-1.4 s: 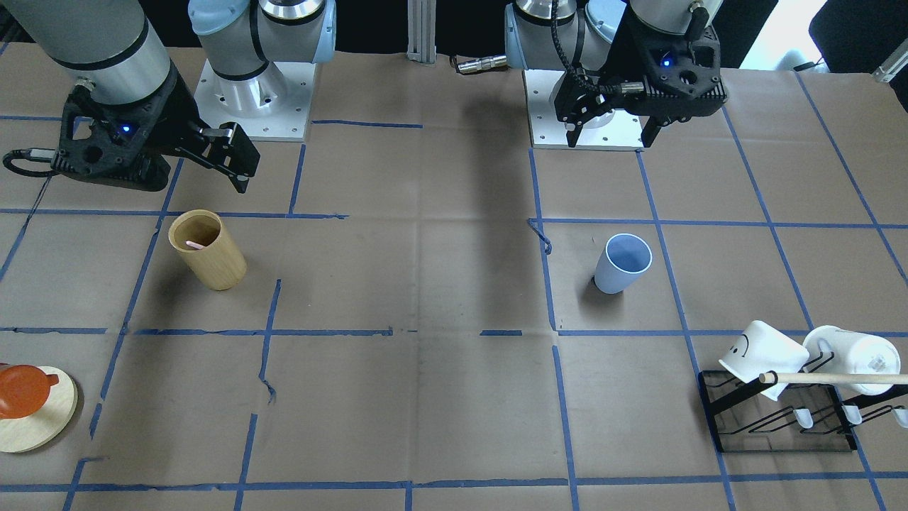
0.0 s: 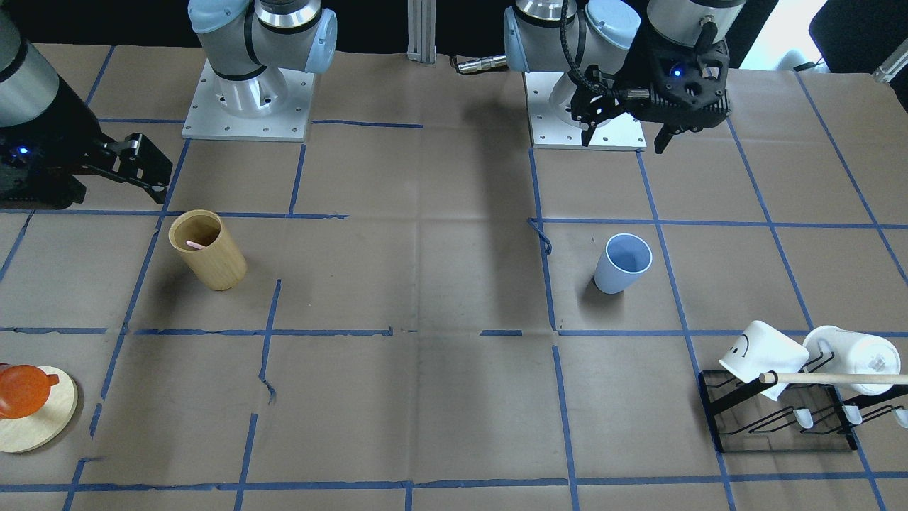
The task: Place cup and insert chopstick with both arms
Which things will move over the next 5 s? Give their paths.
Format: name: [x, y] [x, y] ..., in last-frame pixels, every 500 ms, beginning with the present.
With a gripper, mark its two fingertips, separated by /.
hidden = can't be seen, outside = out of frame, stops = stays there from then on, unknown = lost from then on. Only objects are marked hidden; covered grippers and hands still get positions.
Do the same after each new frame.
light blue cup: [621, 264] [621, 264] [621, 264] [621, 264] [587, 271] [542, 279] [492, 288] [439, 297] [413, 301] stops
pink chopstick: [204, 251] [204, 251] [204, 251] [204, 251] hidden hidden hidden [159, 192] [159, 192] hidden hidden
robot's left gripper: [652, 150]/[585, 144] [660, 202]/[603, 193] [638, 243]/[590, 236] [622, 258]/[594, 254] [606, 261]/[604, 261] [548, 268]/[545, 268] [432, 290]/[430, 291] [400, 295]/[396, 296] [430, 286]/[384, 293] [541, 239]/[475, 242] [614, 185]/[543, 184]
robot's right gripper: [165, 196]/[89, 194] [168, 221]/[96, 223] [214, 228]/[151, 238] [221, 238]/[158, 253] [217, 245]/[164, 257] [192, 254]/[186, 256] [163, 247]/[159, 247] [112, 220]/[107, 221] [145, 210]/[140, 210] [167, 227]/[162, 226] [255, 289]/[250, 289]

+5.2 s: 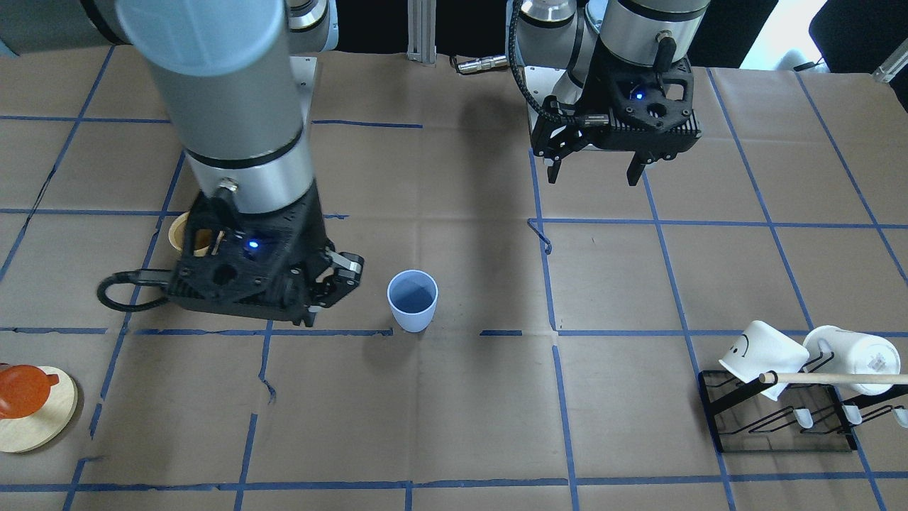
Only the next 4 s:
robot's right gripper: [302, 315]/[296, 314] [384, 348]/[379, 348] [405, 342]/[400, 342] [410, 335]/[404, 334] [419, 332]/[388, 329] [370, 313]/[294, 303] [232, 233]/[151, 223] [232, 203]/[161, 192] [239, 210]/[168, 198]

